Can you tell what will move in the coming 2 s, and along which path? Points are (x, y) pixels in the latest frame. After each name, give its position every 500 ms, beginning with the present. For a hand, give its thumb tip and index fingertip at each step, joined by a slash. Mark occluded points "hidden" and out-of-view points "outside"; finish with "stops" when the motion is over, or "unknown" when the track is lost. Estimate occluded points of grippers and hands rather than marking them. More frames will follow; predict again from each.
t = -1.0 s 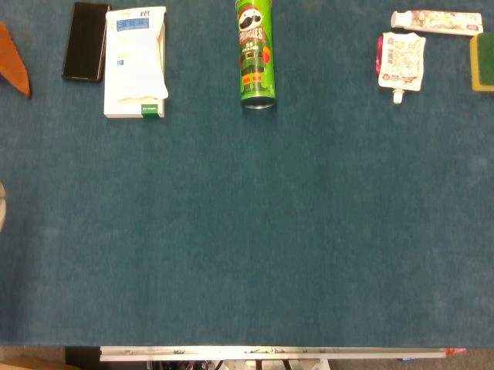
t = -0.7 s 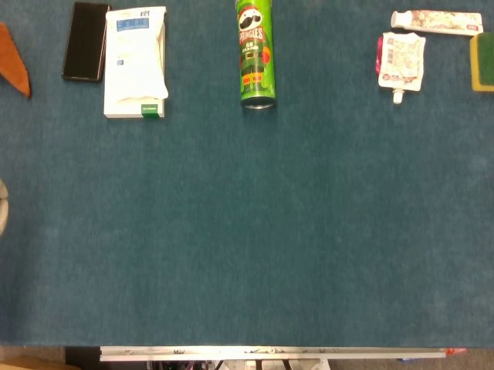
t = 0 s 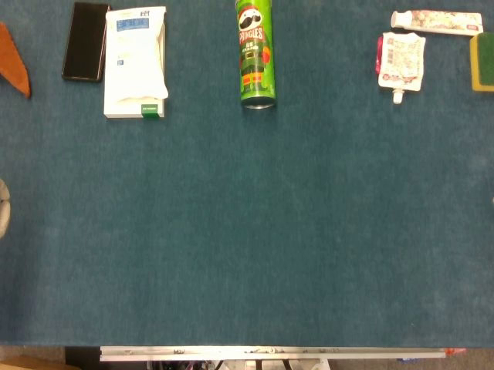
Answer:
right robot hand: (492, 200)/(492, 185) (478, 214)/(492, 197) (458, 221)/(492, 210) (443, 241)/(467, 236) (447, 249)/(445, 256)

